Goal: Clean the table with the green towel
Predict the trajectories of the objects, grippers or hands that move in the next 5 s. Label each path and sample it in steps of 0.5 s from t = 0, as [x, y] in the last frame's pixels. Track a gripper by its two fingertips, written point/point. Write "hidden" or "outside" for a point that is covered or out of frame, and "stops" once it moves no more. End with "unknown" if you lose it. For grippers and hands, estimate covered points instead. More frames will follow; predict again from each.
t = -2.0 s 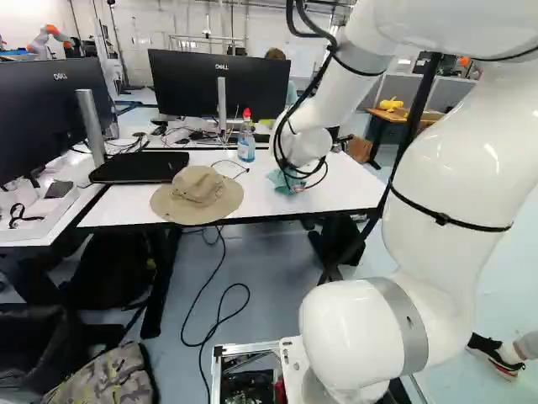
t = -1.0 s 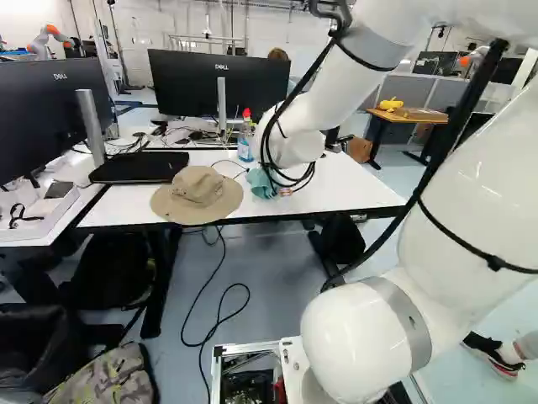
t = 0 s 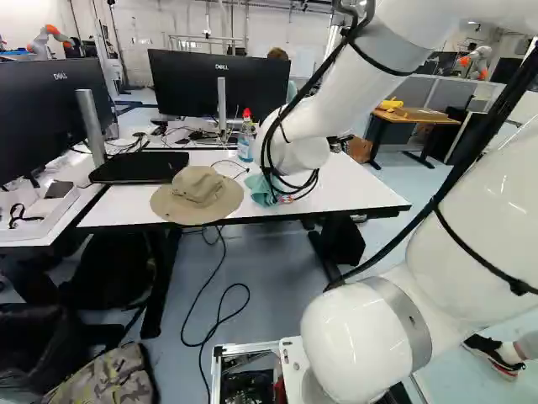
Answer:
green towel: [261, 189] [262, 192] [263, 193] [264, 192] [266, 186] [265, 180] [262, 176] [263, 177] [267, 182] [274, 186] [280, 190]
robot's right gripper: [266, 172]/[268, 173] [269, 176]/[270, 177] [270, 178]/[271, 178] [270, 178]/[271, 178] [270, 171]/[272, 171] [269, 165]/[270, 165] [264, 161]/[265, 161] [263, 161]/[265, 162] [271, 166]/[273, 166] [284, 170]/[285, 170] [290, 177]/[291, 178]

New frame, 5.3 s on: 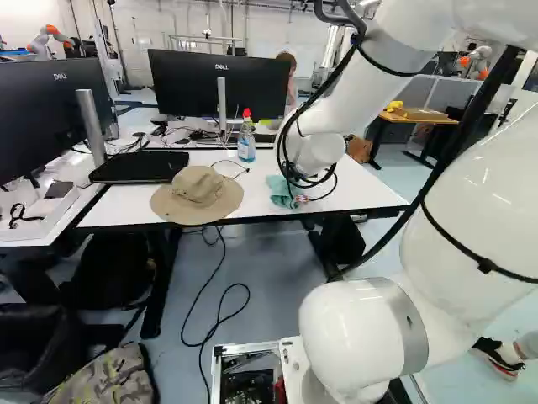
green towel: [284, 192] [285, 193] [287, 196] [288, 199] [294, 204] [303, 204] [303, 199] [301, 192] [297, 185] [292, 185] [291, 192]
robot's right gripper: [290, 178]/[291, 179] [288, 185]/[290, 185] [287, 191]/[289, 191] [287, 195]/[289, 196] [296, 202]/[298, 202] [308, 201]/[310, 201] [307, 194]/[309, 194] [303, 186]/[305, 187] [298, 180]/[299, 181] [289, 181]/[290, 181] [288, 188]/[290, 188]

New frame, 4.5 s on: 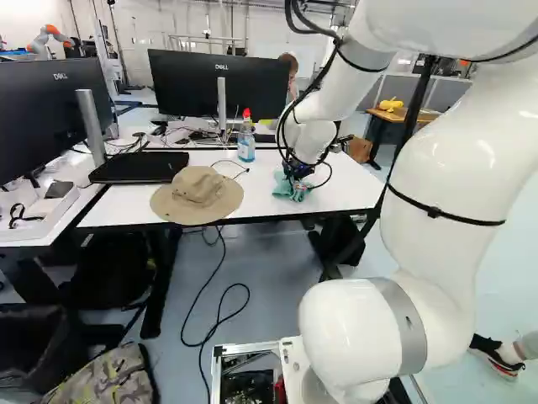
green towel: [292, 185] [291, 192] [295, 199] [303, 197] [308, 193] [307, 187] [301, 183] [295, 181] [293, 178] [285, 174] [279, 180]
robot's right gripper: [289, 181]/[290, 181] [288, 188]/[290, 188] [294, 195]/[295, 195] [306, 195]/[308, 196] [312, 190]/[313, 190] [309, 183]/[310, 183] [300, 178]/[301, 178] [295, 173]/[296, 174] [295, 166]/[297, 166] [286, 161]/[288, 161] [278, 164]/[279, 164]

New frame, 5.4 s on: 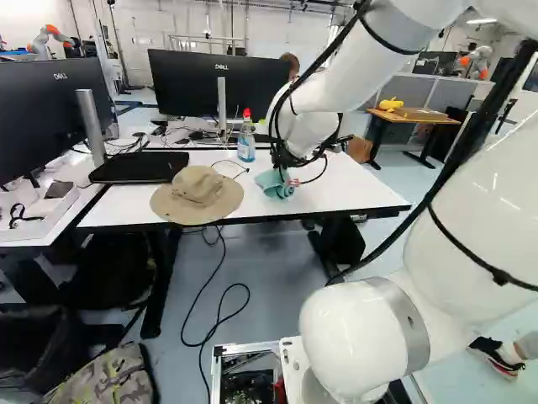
green towel: [275, 184] [274, 187] [273, 189] [274, 189] [280, 180] [286, 171] [292, 163] [290, 158] [287, 153] [285, 161] [284, 165]
robot's right gripper: [276, 168]/[278, 169] [276, 172]/[277, 172] [275, 175]/[277, 175] [275, 175]/[277, 175] [282, 165]/[283, 166] [290, 154]/[292, 155] [294, 150]/[295, 151] [291, 145]/[293, 146] [289, 141]/[290, 142] [285, 138]/[293, 142] [277, 132]/[302, 145]

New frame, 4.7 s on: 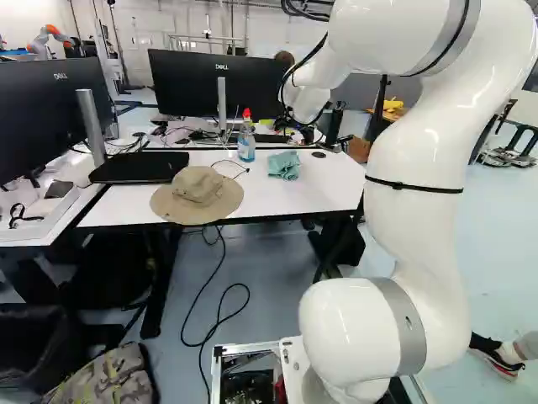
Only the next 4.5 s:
robot's right gripper: [281, 135]/[297, 143] [275, 132]/[301, 145] [273, 135]/[300, 147] [272, 138]/[300, 151] [273, 139]/[301, 152] [275, 143]/[304, 155] [278, 151]/[309, 160] [280, 162]/[312, 167] [279, 172]/[313, 175] [277, 180]/[313, 181]

